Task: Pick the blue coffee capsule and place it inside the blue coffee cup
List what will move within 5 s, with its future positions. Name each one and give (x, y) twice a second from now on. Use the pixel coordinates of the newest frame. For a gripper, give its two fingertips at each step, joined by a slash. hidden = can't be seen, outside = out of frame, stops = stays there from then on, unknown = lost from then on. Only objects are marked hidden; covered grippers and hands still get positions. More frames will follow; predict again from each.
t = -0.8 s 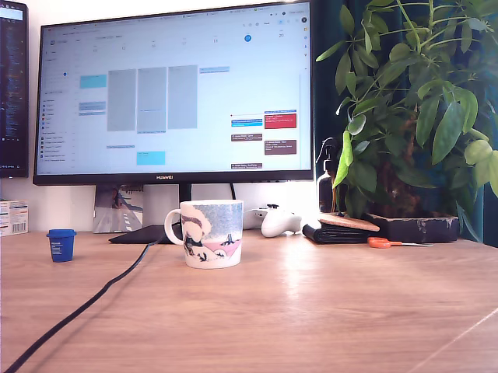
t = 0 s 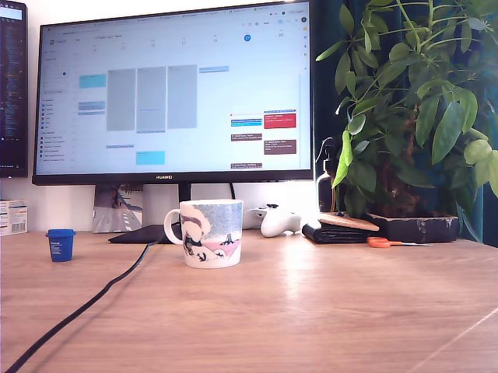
blue coffee capsule: (61, 245) (61, 245) (61, 245) (61, 245) (67, 239) (76, 228) (84, 218) (131, 191) hidden hidden hidden
black robot gripper: outside outside outside (73, 227)/(31, 228) (79, 224)/(43, 225) (89, 220)/(63, 220) (99, 215)/(82, 214) (147, 190)/(133, 190) (183, 168)/(168, 169) (195, 157)/(179, 159) (206, 146)/(190, 149)

